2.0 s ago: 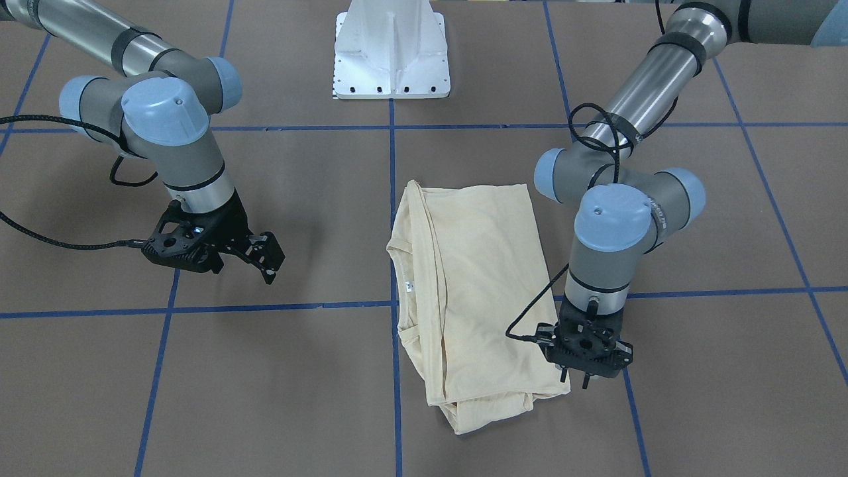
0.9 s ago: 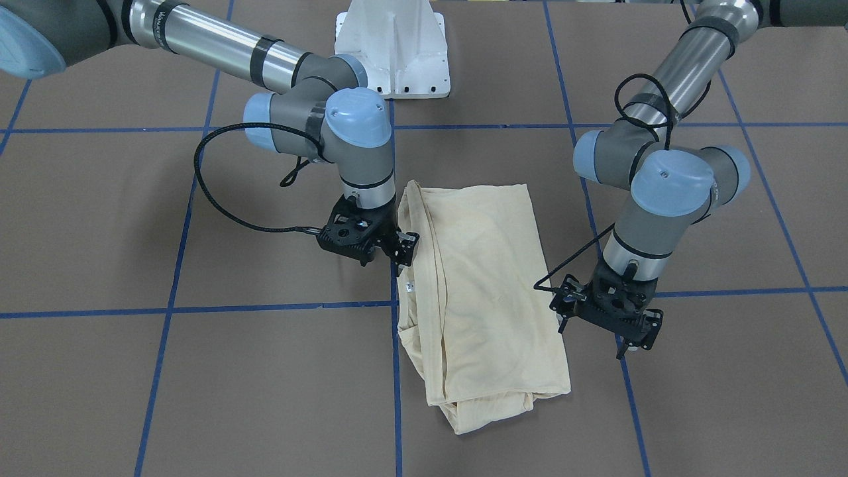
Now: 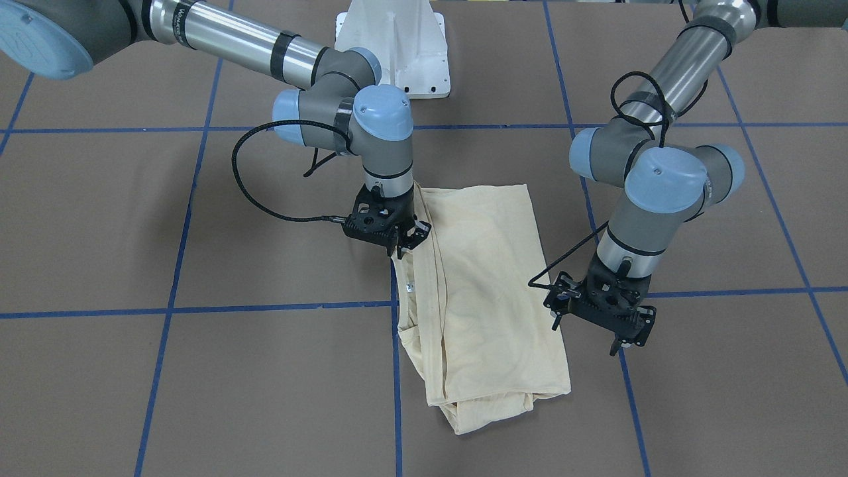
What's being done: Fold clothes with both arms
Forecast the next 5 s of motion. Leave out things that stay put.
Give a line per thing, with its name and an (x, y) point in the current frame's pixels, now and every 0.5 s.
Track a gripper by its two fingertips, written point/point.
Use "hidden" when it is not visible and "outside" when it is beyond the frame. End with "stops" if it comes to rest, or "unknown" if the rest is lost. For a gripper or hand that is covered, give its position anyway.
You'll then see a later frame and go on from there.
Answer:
cream shirt: (477, 302) (477, 302) (477, 302) (477, 302) (477, 302) (464, 295) (431, 276) (405, 261) stops
robot's left gripper: (609, 351)/(557, 328) (607, 350)/(555, 327) (608, 350)/(556, 326) (607, 349)/(556, 326) (608, 348)/(556, 324) (608, 346)/(557, 322) (605, 344)/(554, 321) (594, 338)/(544, 315) (591, 337)/(541, 314) stops
robot's right gripper: (400, 256)/(390, 253) (396, 254)/(386, 252) (394, 254)/(383, 250) (395, 251)/(382, 247) (399, 245)/(387, 241) (395, 241)/(394, 241) (346, 220)/(345, 220) (328, 190)/(327, 190) (334, 199)/(313, 194) (362, 236)/(318, 225) (381, 241)/(337, 229)

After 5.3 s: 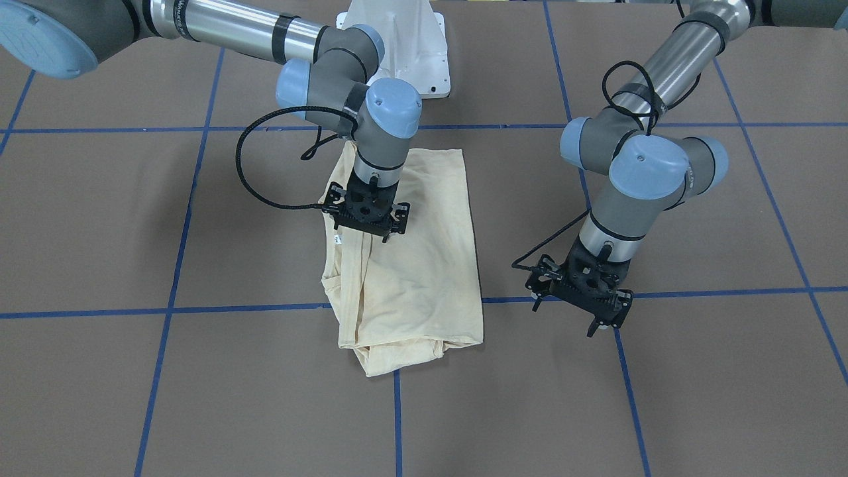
robot's left gripper: (587, 333)/(538, 309) (587, 333)/(538, 310) (587, 333)/(538, 310) (586, 333)/(537, 309) (557, 298)/(508, 279) (500, 202)/(457, 187) (478, 153)/(439, 143) (467, 153)/(440, 148) (459, 157)/(442, 153) stops
robot's right gripper: (382, 239)/(338, 228) (370, 236)/(326, 225) (327, 229)/(282, 222) (266, 221)/(216, 217) (297, 228)/(248, 225) (287, 224)/(245, 224) stops

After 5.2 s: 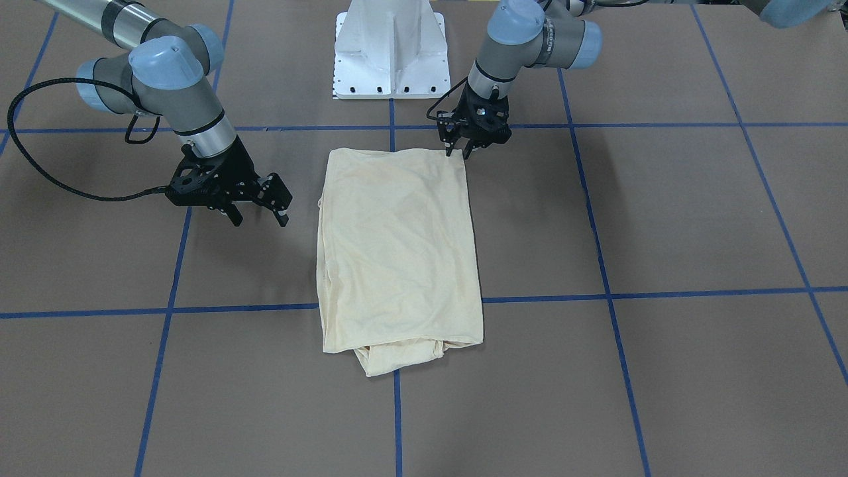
robot's right gripper: (284, 225)/(242, 225) (284, 225)/(242, 225) (284, 225)/(242, 225) (284, 225)/(242, 224) (284, 225)/(242, 225) (284, 225)/(242, 225) (284, 225)/(242, 224) (284, 225)/(242, 224) (284, 224)/(242, 224) (285, 225)/(242, 224) (297, 220)/(261, 210)

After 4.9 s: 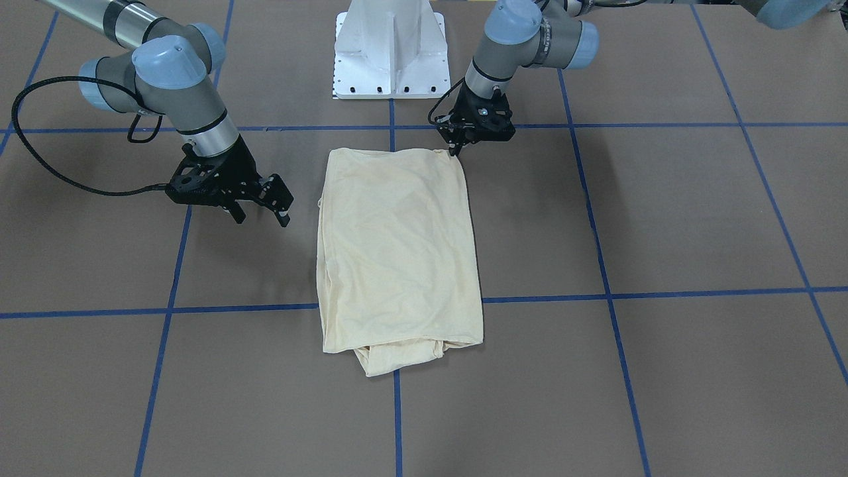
cream shirt: (399, 257) (399, 257) (399, 257) (399, 257) (399, 257) (399, 257) (399, 257) (399, 258) (394, 239) (388, 210) (383, 194)
robot's left gripper: (454, 155)/(453, 155) (454, 156)/(454, 156) (453, 155)/(453, 155) (453, 155)/(452, 155) (453, 155)/(452, 155) (452, 153)/(451, 153) (452, 153)/(451, 153) (452, 153)/(451, 153) (444, 143)/(443, 143) (429, 105)/(428, 105) (432, 96)/(431, 96)
robot's right gripper: (290, 223)/(252, 216) (342, 196)/(309, 179) (363, 178)/(332, 161) (365, 170)/(340, 157) (365, 170)/(341, 157) (366, 173)/(344, 159) (364, 178)/(346, 166) (357, 175)/(355, 174) (355, 173)/(354, 172) (351, 122)/(349, 121) (344, 120)/(342, 118)

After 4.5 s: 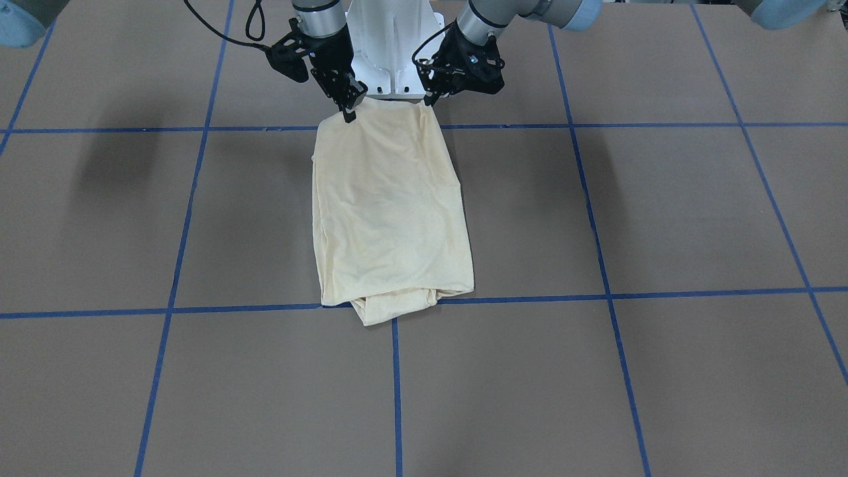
cream shirt: (388, 211) (383, 195) (384, 214) (385, 235) (385, 253) stops
robot's left gripper: (429, 107)/(429, 107) (432, 94)/(431, 94) (434, 174)/(433, 174) (457, 241)/(456, 241) (474, 261)/(472, 261) (495, 261)/(453, 258) (505, 259)/(455, 253) (558, 260)/(506, 245) (640, 265)/(586, 244) (802, 263)/(740, 242) outside
robot's right gripper: (351, 124)/(349, 123) (344, 117)/(342, 116) (348, 196)/(346, 195) (346, 257)/(344, 255) (339, 272)/(335, 270) (345, 282)/(310, 268) (309, 292)/(263, 276) (170, 298)/(114, 289) outside outside outside

